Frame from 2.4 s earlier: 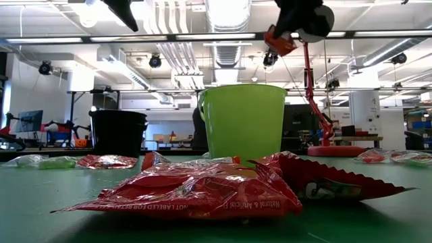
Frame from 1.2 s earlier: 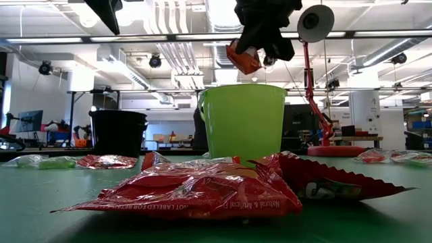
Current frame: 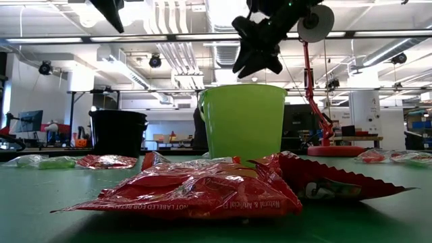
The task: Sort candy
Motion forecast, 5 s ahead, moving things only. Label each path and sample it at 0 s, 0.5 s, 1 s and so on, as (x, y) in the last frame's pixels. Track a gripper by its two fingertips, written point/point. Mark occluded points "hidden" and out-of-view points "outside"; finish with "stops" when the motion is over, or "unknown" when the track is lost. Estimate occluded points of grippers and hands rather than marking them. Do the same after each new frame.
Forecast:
robot's left gripper: (121, 32)/(119, 30) (140, 26)/(140, 24) (139, 33)/(140, 31) (147, 38)/(148, 36) (148, 40)/(149, 39) (146, 40)/(147, 39) stops
robot's right gripper: (234, 73)/(238, 78) (233, 102)/(236, 105) (241, 132)/(241, 133) (241, 142)/(241, 143) (239, 145)/(239, 146) (238, 151)/(239, 153) (236, 150)/(237, 152) (237, 152)/(237, 152) (240, 152)/(240, 152) (235, 143)/(237, 145) (234, 143)/(235, 145)

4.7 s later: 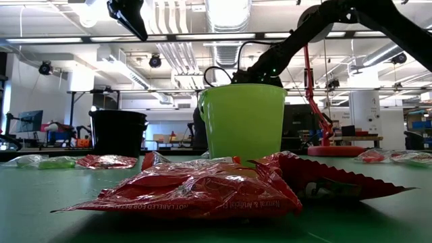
small green wrapped candy: hidden hidden hidden hidden hidden (209, 71) (195, 24) hidden hidden hidden hidden
robot's left gripper: (144, 40)/(145, 39) (143, 41)/(144, 40) (142, 41)/(143, 40) (142, 41)/(143, 40) (141, 43)/(142, 41) (147, 40)/(149, 38) (167, 26)/(167, 21) (168, 2)/outside (171, 5)/outside outside outside
robot's right gripper: (236, 143)/(237, 145) (232, 145)/(233, 147) (238, 157)/(239, 158) (245, 150)/(245, 150) (229, 110)/(229, 110) (216, 71)/(216, 71) (203, 23)/(202, 23) (194, 3)/(194, 4) outside outside outside

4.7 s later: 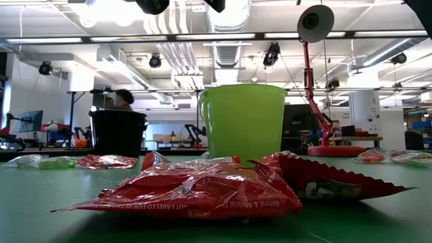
robot's right gripper: outside outside outside outside outside outside outside/(197, 6) outside/(202, 9) (258, 4)/(258, 18) outside/(275, 15) (276, 15)/(279, 30)

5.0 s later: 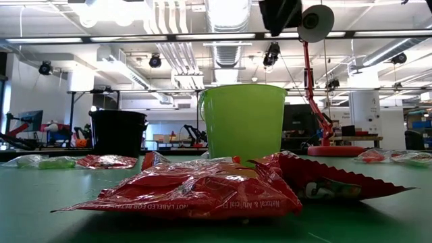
red Skittles packet: (327, 180) (327, 180) (327, 180) (327, 180) (326, 180) (326, 181) (325, 183) (317, 168) (306, 149) (271, 108) (220, 52)
shiny red candy pouch: (194, 192) (194, 192) (194, 192) (194, 192) (193, 192) (188, 192) (183, 193) (173, 193) (161, 193) (156, 193) (156, 193)
robot's right gripper: (276, 15)/(279, 30) (306, 37)/(310, 61) (296, 53)/(310, 79) (312, 71)/(334, 96) (326, 86)/(352, 113) (321, 116)/(348, 138) (323, 141)/(351, 162) (330, 181)/(349, 191) (333, 168)/(333, 168) (295, 40)/(295, 40) outside

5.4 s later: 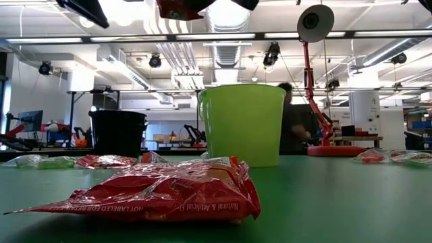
red Skittles packet: (179, 7) (183, 11) (184, 7) (183, 7) (182, 7) (178, 13) (156, 52) (137, 75) (121, 88) (112, 97) (111, 104)
robot's left gripper: (107, 27)/(106, 22) (143, 13)/(142, 6) (161, 3)/outside (173, 12)/(173, 2) (180, 17)/(180, 12) (179, 16)/(179, 16) (152, 57)/(152, 57) (130, 78)/(130, 78) (113, 87)/(114, 87) (107, 91)/(107, 91) (106, 94)/(108, 97)
robot's right gripper: (190, 12)/(190, 12) (195, 16)/(195, 16) (194, 13)/(194, 13) (193, 13)/(193, 13) (194, 12)/(194, 12) (193, 11)/(196, 14) (196, 16)/(202, 21) (209, 32)/(214, 36) (227, 55)/(230, 56) (244, 72)/(245, 71) (241, 73)/(243, 74)

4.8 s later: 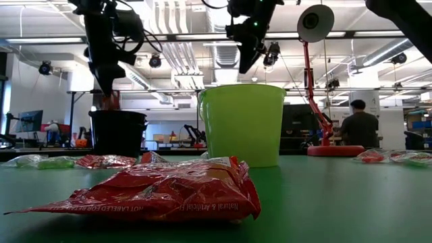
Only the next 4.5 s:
robot's left gripper: (106, 94)/(107, 95) (112, 84)/(114, 84) (79, 81)/(81, 77) (45, 82)/(53, 78) (29, 102)/(39, 98) (23, 107)/(39, 107) (40, 126)/(57, 126) (45, 140)/(62, 142) (65, 124)/(72, 125) (66, 134)/(67, 135)

